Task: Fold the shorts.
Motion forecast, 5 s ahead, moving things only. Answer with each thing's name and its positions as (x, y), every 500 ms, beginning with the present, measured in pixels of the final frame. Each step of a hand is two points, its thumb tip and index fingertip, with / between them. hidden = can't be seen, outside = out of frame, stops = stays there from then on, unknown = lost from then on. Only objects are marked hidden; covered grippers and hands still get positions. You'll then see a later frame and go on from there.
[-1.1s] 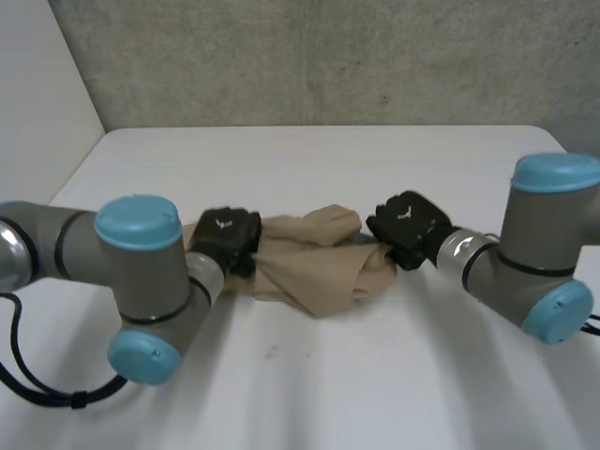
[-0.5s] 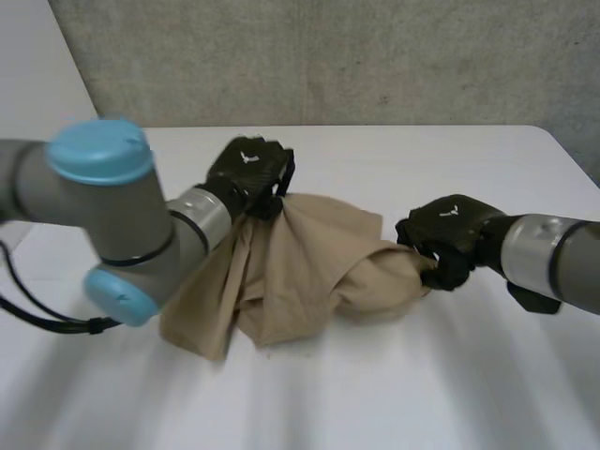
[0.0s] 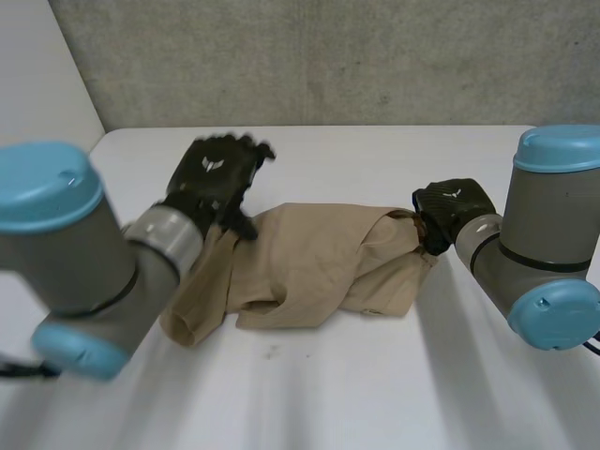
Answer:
khaki shorts: (292, 267) (295, 272) (300, 276) (267, 183) (328, 274) (316, 135) (322, 216) (329, 273) (336, 288) (349, 251) (356, 247)
left robot hand: (253, 235)/(273, 157) (244, 351)/(253, 297) (263, 336)/(273, 315) (163, 89)/(167, 69) (186, 220)/(192, 208) outside (165, 258)/(176, 240) (183, 342)/(196, 324) (206, 278)/(220, 260) (256, 176)/(268, 156) (268, 179)/(290, 135)
right robot hand: (427, 245)/(419, 223) (429, 249)/(423, 227) (429, 249)/(423, 227) (481, 157)/(471, 129) (466, 220)/(447, 196) outside (449, 224)/(432, 198) (462, 315)/(441, 288) (476, 298)/(457, 271) (455, 228)/(445, 203) (450, 217)/(443, 177)

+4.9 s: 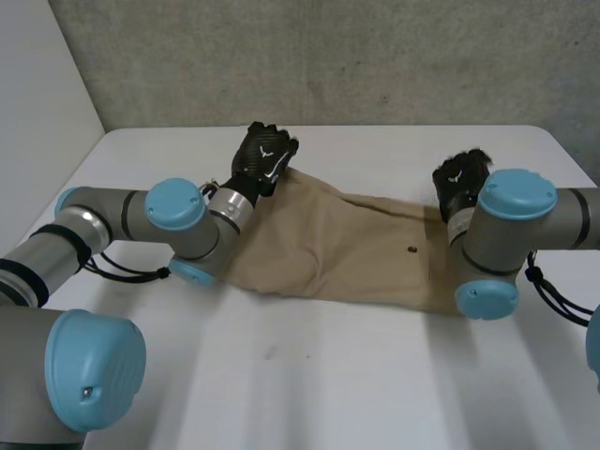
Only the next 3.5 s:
khaki shorts: (356, 247) (357, 250) (357, 250) (403, 258) (374, 260) (351, 265) (349, 275) (349, 279)
left robot hand: (272, 188)/(292, 156) (250, 143)/(279, 52) (227, 295)/(254, 203) (217, 296)/(243, 201) (234, 272)/(261, 176) (262, 249)/(290, 154) (320, 250)/(343, 165) (311, 314)/(320, 246)
right robot hand: (445, 217)/(438, 188) (471, 213)/(464, 129) (476, 309)/(472, 263) (559, 268)/(554, 246) (447, 258)/(425, 201) (368, 250)/(334, 167) (405, 259)/(383, 184) (405, 292)/(389, 232)

